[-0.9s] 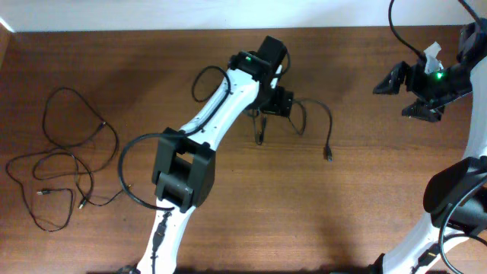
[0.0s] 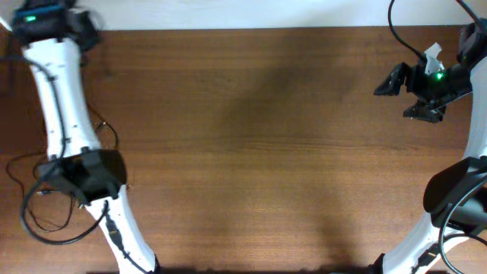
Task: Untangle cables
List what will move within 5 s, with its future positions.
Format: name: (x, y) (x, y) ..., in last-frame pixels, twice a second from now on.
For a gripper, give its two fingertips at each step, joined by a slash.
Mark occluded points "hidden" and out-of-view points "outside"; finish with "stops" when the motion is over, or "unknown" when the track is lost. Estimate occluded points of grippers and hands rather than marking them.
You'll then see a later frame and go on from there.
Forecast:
short black cable: (68, 61) (56, 135) (61, 137) stops
robot's left gripper: (87, 43)/(89, 42) outside/(20, 110) (122, 47)/(170, 42) (130, 47)/(178, 43) (130, 47)/(178, 44) (130, 47)/(178, 43) (130, 47)/(178, 43) (131, 89)/(180, 97) (144, 158)/(186, 167) (147, 164)/(188, 172) (147, 164)/(188, 172)
robot's right gripper: (375, 93)/(402, 113) (375, 93)/(402, 113) (381, 100)/(427, 107) (378, 100)/(427, 108) (349, 134)/(393, 127) (346, 166)/(385, 164) stops

